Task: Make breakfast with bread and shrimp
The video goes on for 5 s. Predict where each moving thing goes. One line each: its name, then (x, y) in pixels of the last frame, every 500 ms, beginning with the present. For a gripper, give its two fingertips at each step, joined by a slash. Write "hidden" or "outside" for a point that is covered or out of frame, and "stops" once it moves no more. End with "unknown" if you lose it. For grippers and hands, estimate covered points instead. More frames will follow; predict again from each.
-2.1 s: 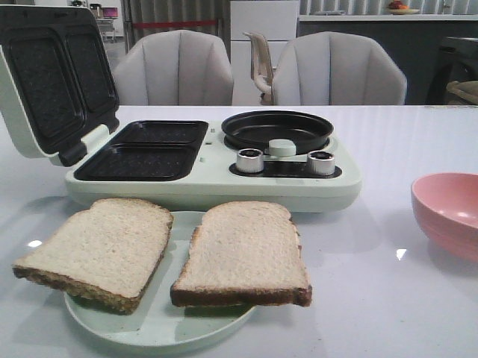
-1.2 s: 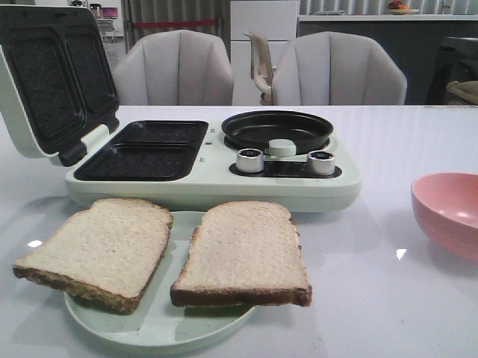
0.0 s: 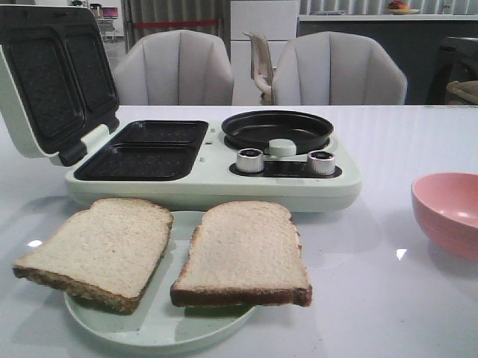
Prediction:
bread slice: (97, 252) (97, 252) (97, 252) (97, 252) (97, 252) (97, 252) (98, 252) (103, 243) (111, 175) (128, 117) (147, 101)
robot's left gripper: outside outside outside outside (22, 180)/(17, 268) (52, 203)/(42, 282) (79, 217)/(69, 272) (72, 238)/(69, 258) (56, 137)/(59, 158) (53, 63)/(60, 82) (121, 34)/(126, 48)

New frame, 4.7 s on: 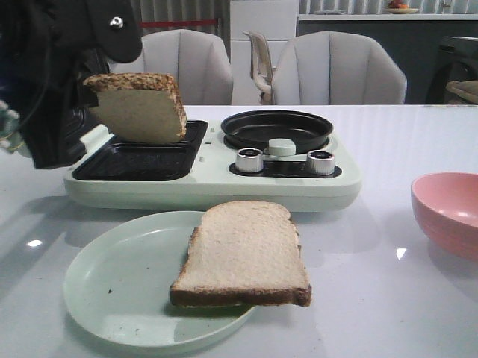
bread slice: (137, 107) (154, 97) (165, 97) (161, 121) (159, 128) stops
bread slice: (243, 255) (243, 255) (243, 255) (243, 255) (243, 255) (243, 255) (243, 255) (243, 255) (242, 257) (242, 258) (248, 241)
robot's left gripper: (83, 48)/(89, 64) (141, 29)/(146, 42) (144, 55)/(148, 66) (135, 90)/(141, 115) (133, 63)/(147, 99) outside/(2, 136) outside outside stops
robot's right gripper: outside outside outside outside outside outside outside (455, 167)/outside (294, 236)/(343, 259) (256, 243)/(297, 262) (261, 234)/(283, 244)

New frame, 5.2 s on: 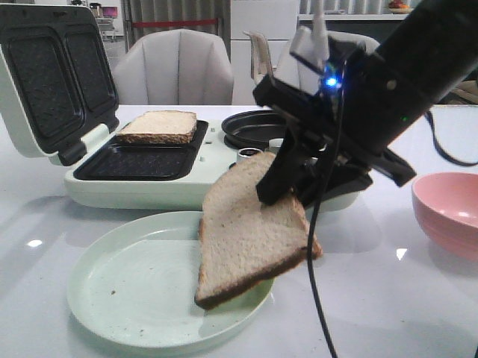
bread slice: (252, 229) (255, 62) (200, 78) (136, 113) (139, 141) (146, 148) stops
robot's right gripper: (259, 193)/(281, 204) (267, 31)/(286, 42) (203, 63)/(220, 75) (153, 94)/(168, 106) (149, 117)/(177, 137) (162, 95)/(194, 110) (290, 42)/(330, 42) (469, 70)/outside outside stops

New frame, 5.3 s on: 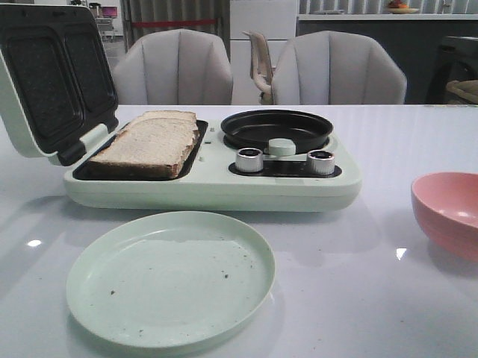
mint green sandwich maker lid: (54, 82) (90, 100) (127, 119) (142, 126) stops
pink bowl: (465, 216) (465, 216) (465, 216) (465, 216) (465, 216) (465, 216) (465, 216) (465, 216) (465, 216) (457, 205) (419, 102)
robot's left gripper: outside (18, 21)/(23, 13) (81, 22)/(86, 15) (98, 37)/(105, 32) outside outside stops
robot's right gripper: outside outside outside outside outside outside outside outside outside outside (457, 82)/(474, 75)

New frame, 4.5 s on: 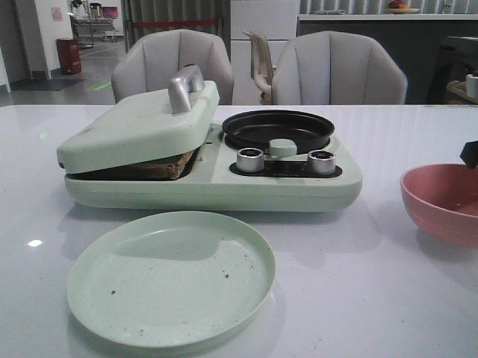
pink bowl: (457, 205) (418, 100) (336, 19) (292, 37) (285, 13) (301, 7) (376, 17) (464, 117) (473, 199) (473, 211) (474, 219)
orange and white shrimp: hidden (406, 120) (324, 50) (288, 73) (256, 122) (248, 134) stops
orange and white shrimp: hidden (421, 122) (336, 50) (298, 74) (284, 123) hidden hidden hidden hidden hidden hidden
robot's right gripper: outside (454, 80)/(471, 73) outside outside outside outside outside outside outside outside outside

